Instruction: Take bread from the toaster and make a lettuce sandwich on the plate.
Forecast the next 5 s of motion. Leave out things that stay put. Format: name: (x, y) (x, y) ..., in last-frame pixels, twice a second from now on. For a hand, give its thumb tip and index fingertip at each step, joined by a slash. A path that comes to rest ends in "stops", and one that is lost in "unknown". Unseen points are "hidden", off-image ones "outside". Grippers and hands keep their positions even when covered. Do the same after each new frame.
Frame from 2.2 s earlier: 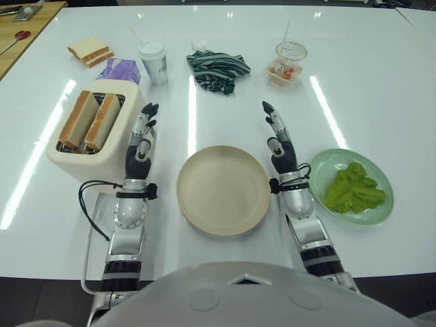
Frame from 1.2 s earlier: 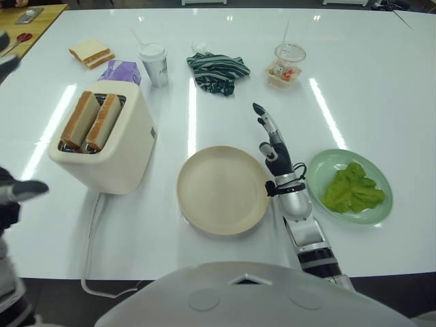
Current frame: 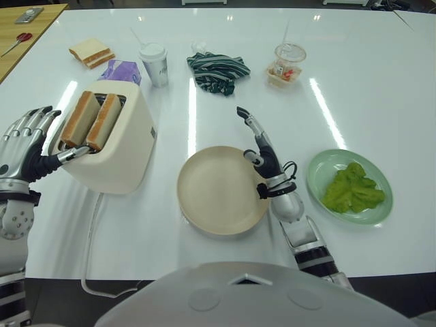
white bread slice: (88, 129) (88, 129) (88, 129) (93, 128) (95, 123) (75, 97) (67, 74) (180, 144) (225, 177) (226, 187) (226, 187)
left robot hand: (89, 149)/(61, 112) (87, 145)/(58, 108) (90, 143)/(61, 107) (93, 136)/(71, 112) (91, 125)/(77, 114) (65, 103)/(49, 90) (47, 80)/(37, 71) (164, 135)/(158, 123) (214, 162)/(211, 145) (218, 172)/(218, 146) (208, 142)/(208, 98)
right robot hand: (245, 154)/(245, 121) (245, 154)/(245, 121) (245, 154)/(245, 121) (245, 155)/(245, 122) (245, 155)/(245, 123) (245, 155)/(246, 122) (257, 150)/(256, 116) (314, 128)/(307, 87) (342, 119)/(333, 72) (349, 119)/(343, 66) (354, 177)/(361, 131)

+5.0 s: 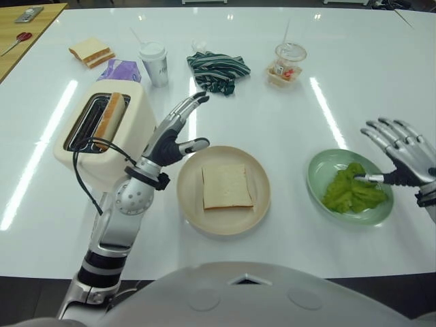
green lettuce leaf: (353, 189) (353, 189) (353, 190) (353, 190) (353, 187) (352, 183) (351, 174) (326, 157) (255, 177) (234, 181) (228, 179)
light green plate: (350, 187) (350, 187) (351, 188) (351, 188) (353, 185) (356, 182) stops
left robot hand: (208, 142)/(208, 98) (204, 142)/(204, 99) (201, 142)/(201, 99) (199, 141)/(198, 100) (197, 141)/(196, 100) (196, 140)/(194, 101) (195, 141)/(193, 102) (194, 141)/(192, 102) (188, 137)/(186, 97) (186, 134)/(184, 94) (185, 132)/(183, 91)
right robot hand: (354, 177)/(361, 131) (340, 189)/(337, 161) (341, 188)/(338, 163) (343, 188)/(340, 165) (347, 189)/(342, 169) (351, 190)/(345, 174) (351, 183)/(345, 169) (322, 165)/(317, 155) (255, 186)/(245, 178) (238, 204)/(214, 182) (234, 219)/(193, 181)

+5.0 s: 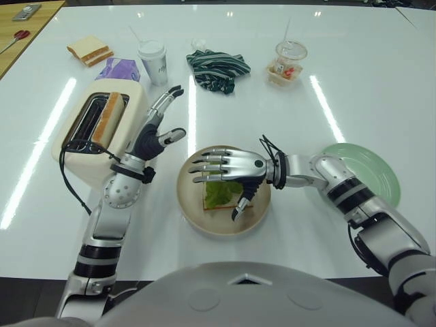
white bread slice: (114, 131) (114, 131) (114, 131) (113, 131) (103, 116) (102, 78) (153, 90) (223, 171) (222, 173) stops
left robot hand: (185, 132)/(183, 91) (104, 111)/(75, 39) (112, 136)/(81, 98) (114, 141)/(89, 112) (93, 124)/(78, 106) (79, 79)/(61, 61) (124, 80)/(111, 65) (206, 153)/(204, 138) (186, 134)/(197, 113) (166, 115)/(189, 88) (169, 206)/(175, 192)
right robot hand: (234, 219)/(193, 181) (263, 187)/(231, 128) (268, 186)/(244, 125) (265, 186)/(242, 126) (263, 186)/(242, 126) (264, 183)/(244, 123) (270, 173)/(258, 115) (280, 158)/(278, 107) (278, 160)/(274, 108) (276, 162)/(271, 109) (279, 212)/(271, 195)

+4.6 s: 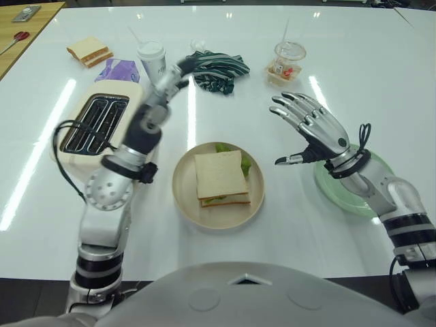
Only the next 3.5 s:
white bread slice: (223, 183) (223, 183) (223, 183) (219, 161) (217, 132) (215, 114) stops
white bread slice: (220, 175) (220, 175) (220, 175) (215, 154) (213, 125) (212, 107) stops
green lettuce leaf: (225, 172) (225, 172) (225, 172) (219, 152) (216, 123) (215, 106) stops
beige plate: (218, 185) (218, 185) (218, 185) (214, 162) (212, 132) (211, 114) stops
left robot hand: (162, 111)/(188, 83) (170, 230)/(172, 219) (184, 252)/(187, 242) (202, 216)/(204, 206) (205, 175)/(207, 167) (184, 145)/(192, 132) (151, 140)/(166, 119) (153, 144)/(163, 126)
right robot hand: (275, 163)/(270, 109) (280, 224)/(271, 217) (247, 260)/(240, 255) (235, 223)/(228, 215) (230, 182)/(227, 172) (238, 148)/(237, 134) (255, 136)/(260, 113) (256, 140)/(269, 111)

